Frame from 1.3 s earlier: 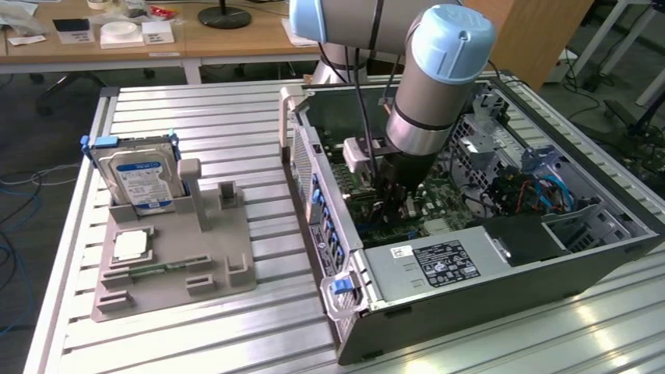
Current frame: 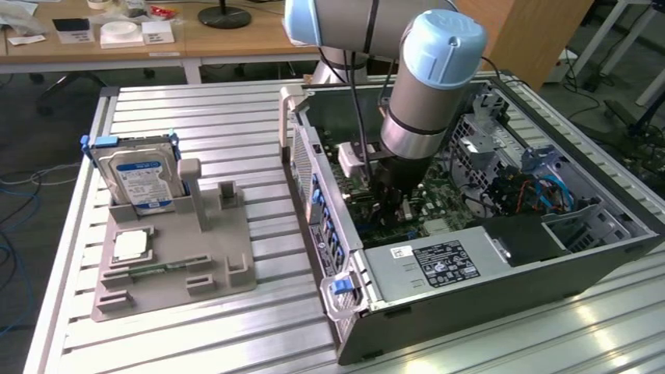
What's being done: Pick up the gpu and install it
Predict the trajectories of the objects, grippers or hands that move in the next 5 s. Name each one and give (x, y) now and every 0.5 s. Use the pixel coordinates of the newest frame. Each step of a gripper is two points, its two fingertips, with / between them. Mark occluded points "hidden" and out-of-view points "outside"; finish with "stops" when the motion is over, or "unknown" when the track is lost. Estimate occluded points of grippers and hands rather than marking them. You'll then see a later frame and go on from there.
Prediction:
gripper: (375, 219)/(379, 228) (375, 219)/(379, 228) (375, 208)/(381, 223) (377, 202)/(383, 217) (379, 195)/(386, 210) (381, 189)/(388, 204) (382, 190)/(387, 202) (384, 195)/(385, 197) stops

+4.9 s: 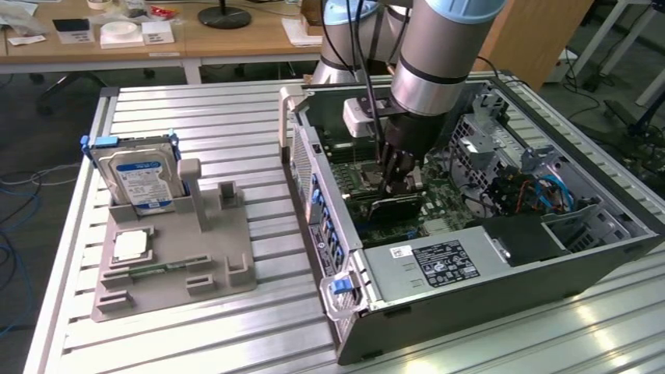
gripper: (384, 196)/(385, 196) (386, 196)/(386, 196) (388, 195)/(388, 195) (387, 196)/(387, 196) (386, 198)/(386, 198) (386, 199)/(386, 199) (386, 198)/(386, 199) (387, 195)/(387, 195) (384, 195)/(384, 195) (378, 194)/(378, 195) (369, 196)/(370, 196)

